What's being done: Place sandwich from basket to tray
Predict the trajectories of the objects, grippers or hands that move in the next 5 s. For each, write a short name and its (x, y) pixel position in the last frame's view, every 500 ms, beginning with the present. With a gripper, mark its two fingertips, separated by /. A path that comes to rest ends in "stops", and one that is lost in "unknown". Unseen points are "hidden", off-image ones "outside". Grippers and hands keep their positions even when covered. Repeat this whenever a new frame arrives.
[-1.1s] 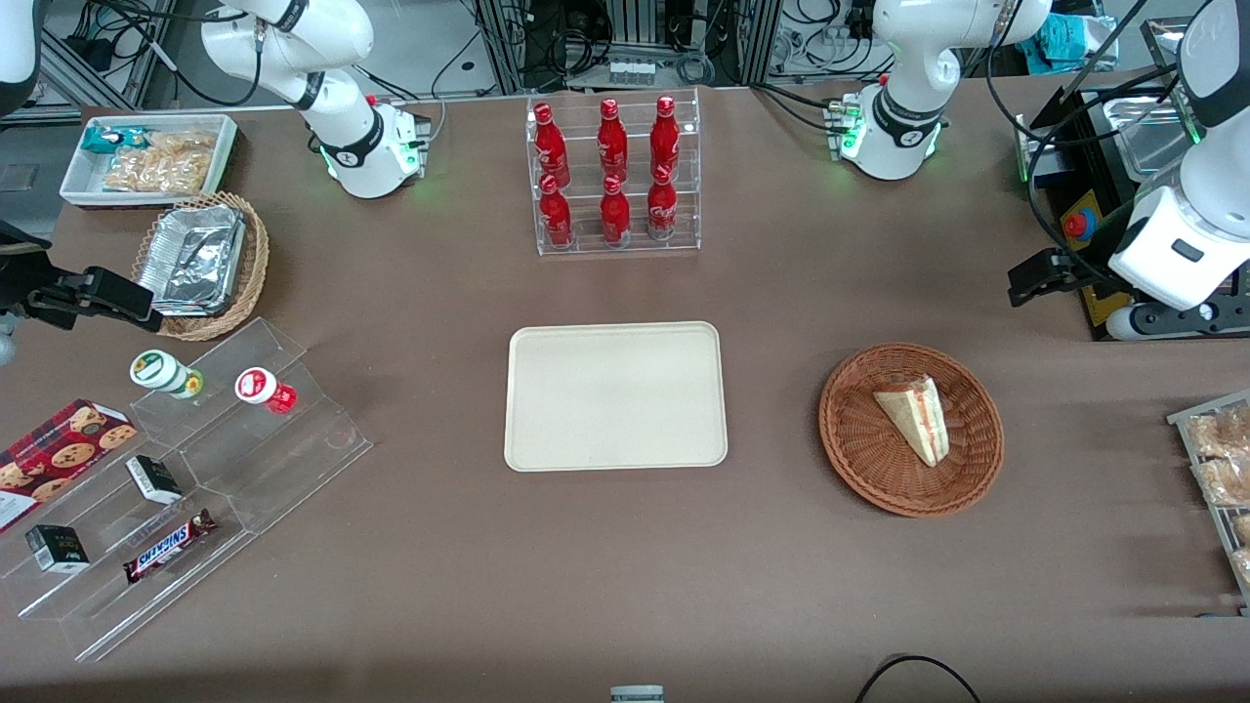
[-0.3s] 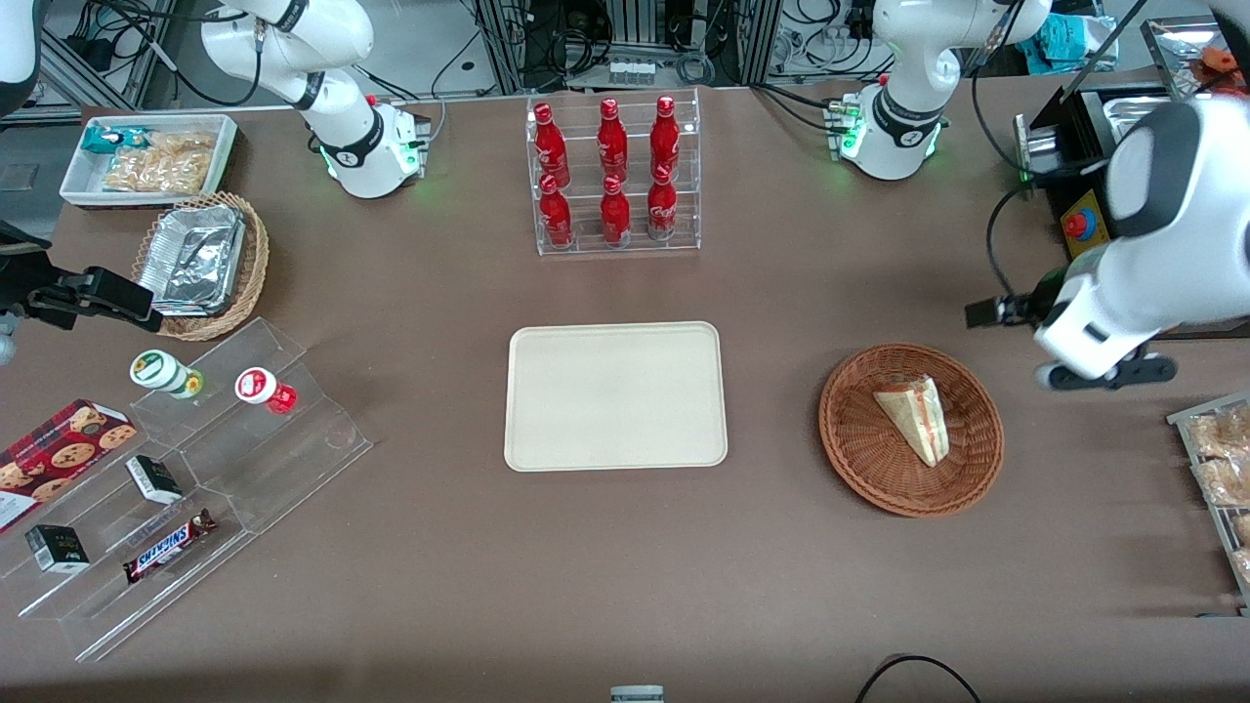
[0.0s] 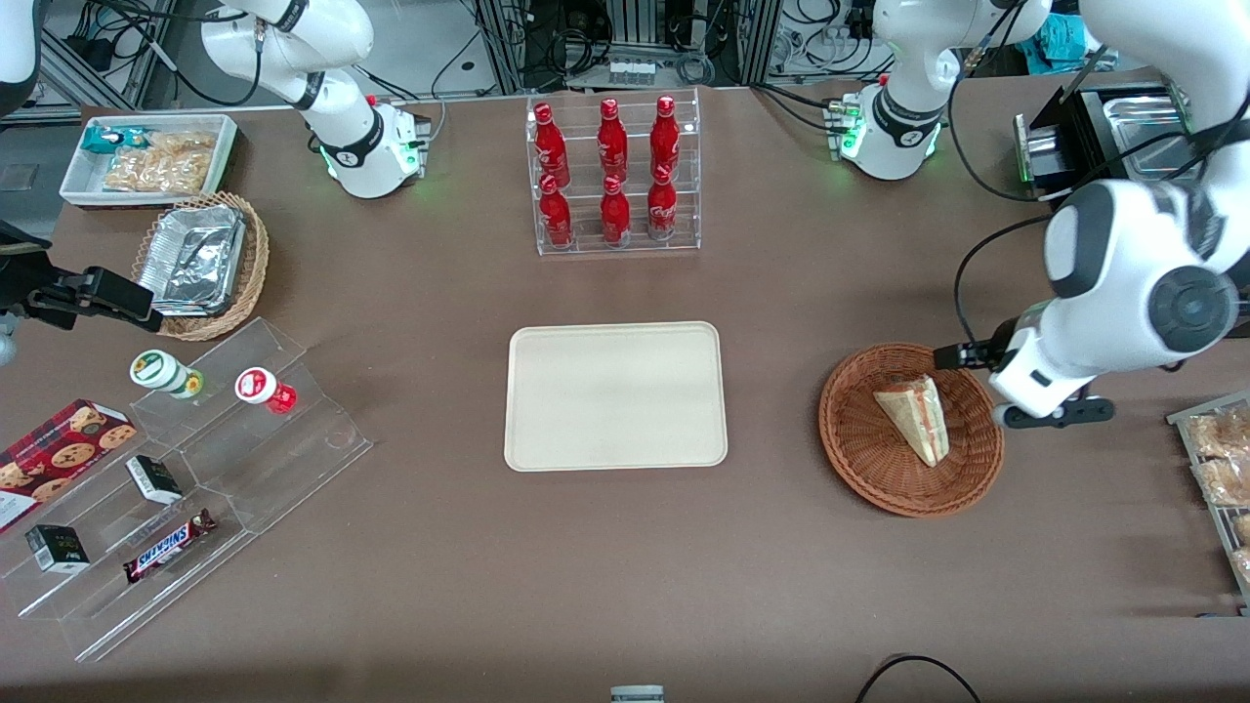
triangular sandwich: (914, 418) (914, 418) (914, 418) (917, 421) (894, 409) (844, 389) (749, 393) (654, 397) (620, 393) (610, 385) (607, 383)
gripper: (941, 364)/(1002, 358) (920, 396)/(972, 378) (910, 414)/(952, 384) (901, 409)/(931, 386) (922, 400)/(936, 390) (847, 367)/(855, 363) (706, 373)/(715, 371) (632, 384)/(640, 383) (608, 358)/(616, 357) (594, 364)/(627, 361) (621, 361)/(676, 350)

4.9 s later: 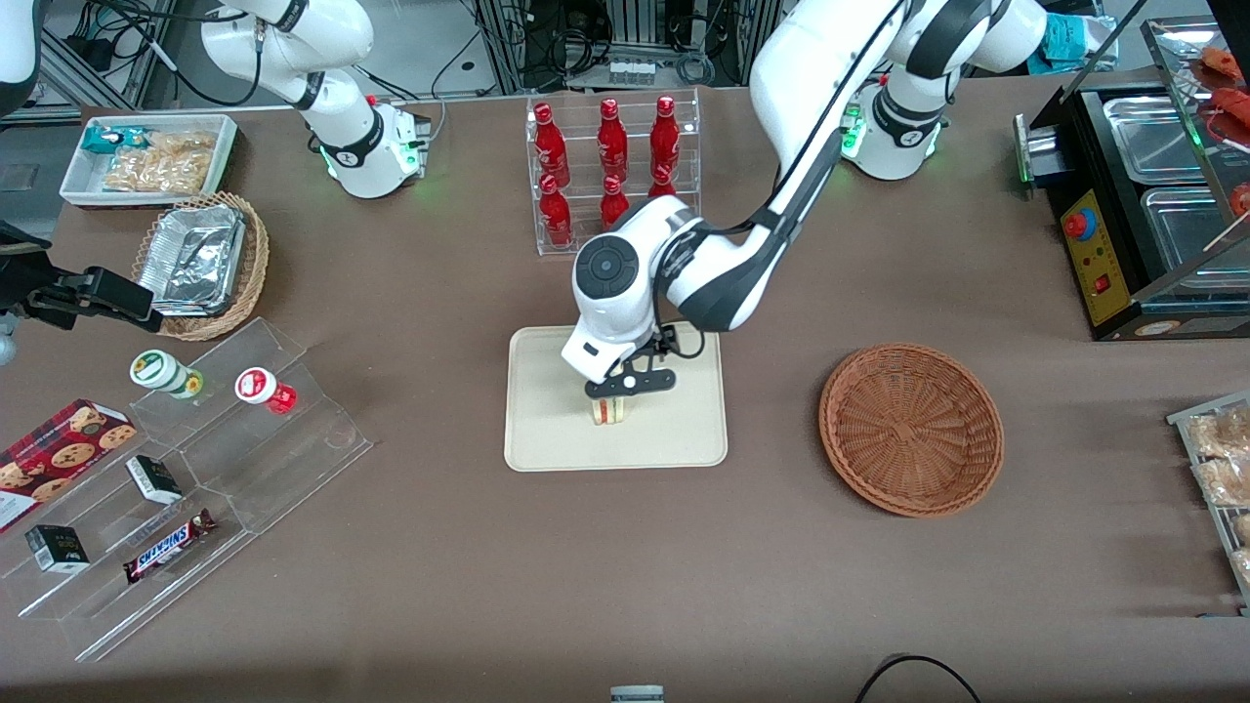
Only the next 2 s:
gripper: (604, 365)/(657, 357) (695, 371)/(755, 354) (815, 345)/(879, 336) (921, 284)/(992, 278) (981, 267)/(1055, 262)

